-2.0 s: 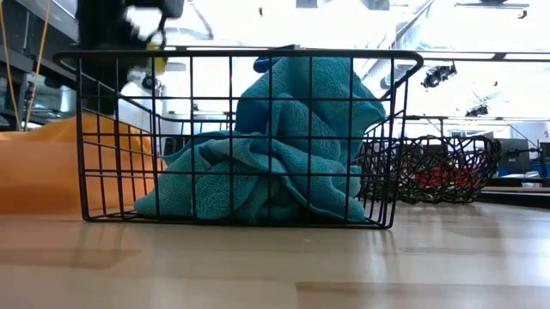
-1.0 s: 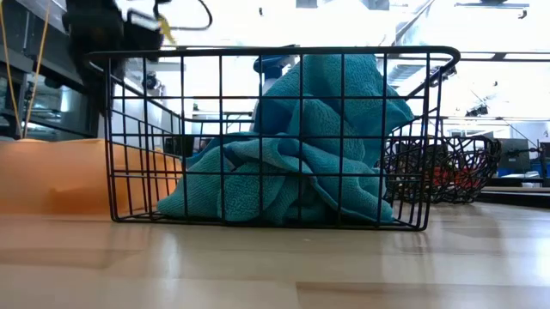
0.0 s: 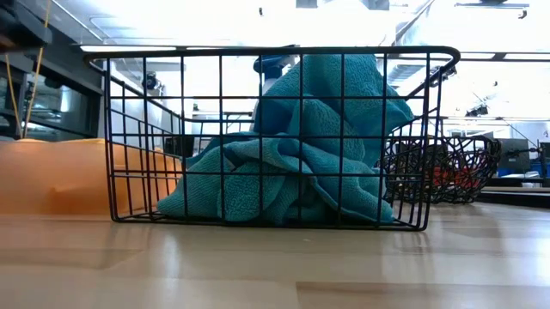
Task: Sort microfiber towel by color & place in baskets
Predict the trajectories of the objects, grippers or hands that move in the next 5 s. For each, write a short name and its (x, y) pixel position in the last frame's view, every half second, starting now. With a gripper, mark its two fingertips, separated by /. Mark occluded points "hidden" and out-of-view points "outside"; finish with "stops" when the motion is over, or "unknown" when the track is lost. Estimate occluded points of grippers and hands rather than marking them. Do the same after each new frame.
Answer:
orange towel: (79, 170) (79, 170) (79, 153) (78, 112) (84, 82) (118, 94) (115, 141) (113, 156) (113, 161) (109, 156) (105, 151)
robot's left gripper: outside outside outside outside (145, 17)/(145, 17) (157, 14)/(157, 14) (111, 119)/(111, 119) (68, 188)/(68, 188) (80, 169)/(81, 168) (89, 103)/(84, 94) (78, 37)/(69, 2)

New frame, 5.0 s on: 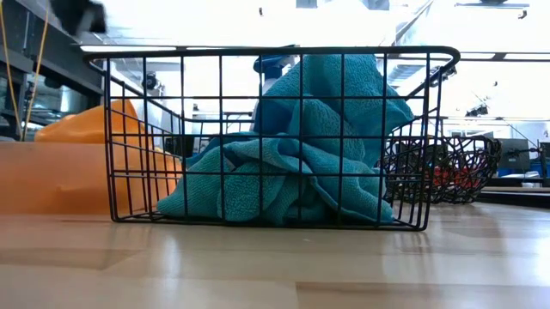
pink towel: hidden hidden hidden (46, 154) (151, 55) (227, 4) hidden hidden hidden (374, 5) (408, 48)
robot's left gripper: (78, 37)/(69, 2) outside outside outside outside outside outside outside outside outside (195, 12)/outside
robot's right gripper: outside outside outside outside outside outside outside outside outside outside (413, 58)/(414, 58)

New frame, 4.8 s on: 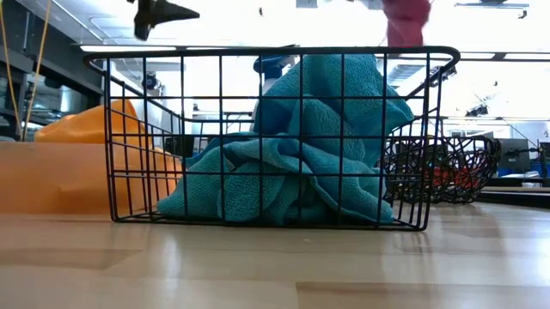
pink towel: (406, 15) (412, 96) (412, 149) (412, 180) stops
pink towel: hidden hidden hidden hidden hidden hidden (185, 140) (229, 54) (293, 22) (337, 44) (376, 76)
robot's left gripper: (201, 14)/outside (197, 18)/outside (211, 68)/(223, 56) (172, 123)/(181, 121) (145, 174)/(156, 176) (144, 191)/(149, 193) (175, 141)/(175, 141) (223, 12)/(223, 12) outside outside outside
robot's right gripper: (391, 7)/(391, 7) (412, 100)/(412, 100) (393, 137)/(410, 144) (375, 98)/(398, 116) (359, 84)/(381, 105) (357, 82)/(379, 103) (344, 58)/(358, 84) outside/(335, 7) outside outside (339, 16)/(339, 17)

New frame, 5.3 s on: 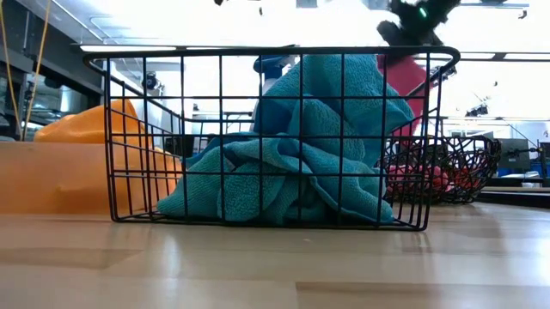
pink towel: (400, 94) (418, 150) (418, 165) stops
robot's left gripper: outside (237, 5)/outside outside outside (148, 27)/(148, 27) (148, 34)/(148, 34) (148, 35)/(148, 35) (148, 35)/(148, 35) (148, 35)/(148, 34) (140, 47)/(140, 47) (139, 66)/(139, 66)
robot's right gripper: (380, 69)/(380, 69) (399, 128)/(402, 129) (416, 94)/(435, 107) (390, 38)/(403, 61) (436, 20)/(436, 22) outside (427, 25)/(427, 25) (437, 52)/(437, 52) (438, 86)/(438, 86) (442, 66)/(442, 66) (442, 68)/(442, 68)

